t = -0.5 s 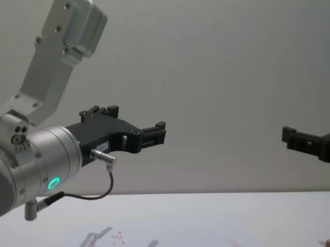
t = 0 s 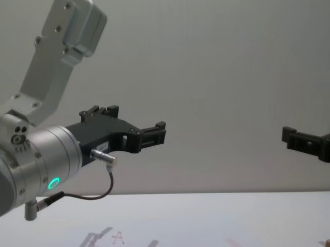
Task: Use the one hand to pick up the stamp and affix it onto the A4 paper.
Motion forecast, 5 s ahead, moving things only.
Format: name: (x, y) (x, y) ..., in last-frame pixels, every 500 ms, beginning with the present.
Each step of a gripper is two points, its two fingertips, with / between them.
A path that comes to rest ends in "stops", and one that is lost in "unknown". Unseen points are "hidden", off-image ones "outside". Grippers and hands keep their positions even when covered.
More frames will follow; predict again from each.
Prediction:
wooden stamp: (328, 244) (328, 244) (328, 244) (328, 244) (328, 244) (328, 244) (328, 244) (329, 244) (328, 244) (313, 213) (261, 188)
right gripper: (286, 134)/(329, 125) (289, 136)/(329, 127) (292, 139)/(329, 129) outside outside outside outside outside outside (299, 217)/(314, 212) (248, 190)/(263, 186)

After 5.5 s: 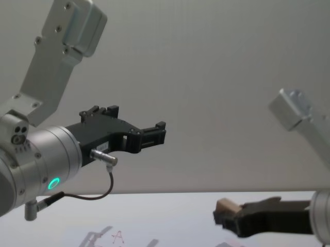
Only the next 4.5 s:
wooden stamp: (228, 212) (212, 242) (219, 235) (249, 212) (279, 189) (323, 199) hidden hidden hidden (328, 245)
white A4 paper with red markings: (159, 235) (157, 237) (153, 238) (152, 237) (151, 235) stops
right gripper: (217, 217)/(232, 211) (201, 246)/(216, 243) (208, 238)/(224, 237) (237, 216)/(253, 214) (265, 193)/(281, 190) (309, 203)/(325, 198) outside outside outside (318, 246)/(329, 246)

